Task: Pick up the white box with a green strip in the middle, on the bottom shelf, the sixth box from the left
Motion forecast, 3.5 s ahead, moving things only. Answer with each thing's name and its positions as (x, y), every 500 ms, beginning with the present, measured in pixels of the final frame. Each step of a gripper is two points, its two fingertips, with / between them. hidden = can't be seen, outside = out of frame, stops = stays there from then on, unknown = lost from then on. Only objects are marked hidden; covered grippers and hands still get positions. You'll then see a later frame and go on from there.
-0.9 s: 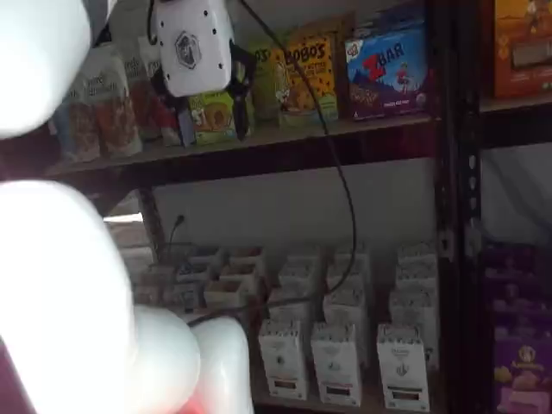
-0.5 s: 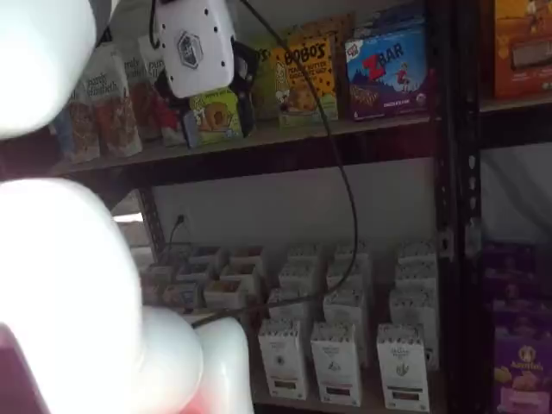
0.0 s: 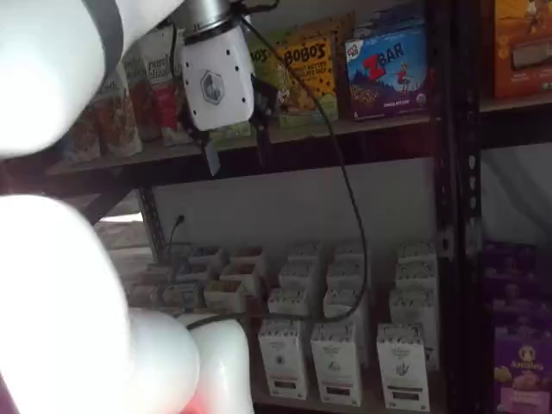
gripper: (217, 166)/(264, 156) (255, 236)/(300, 231) (287, 289)/(329, 286) (307, 323)/(347, 319) (317, 333)/(356, 332) (328, 339)/(365, 337) (351, 339)/(387, 337) (362, 332)/(398, 331)

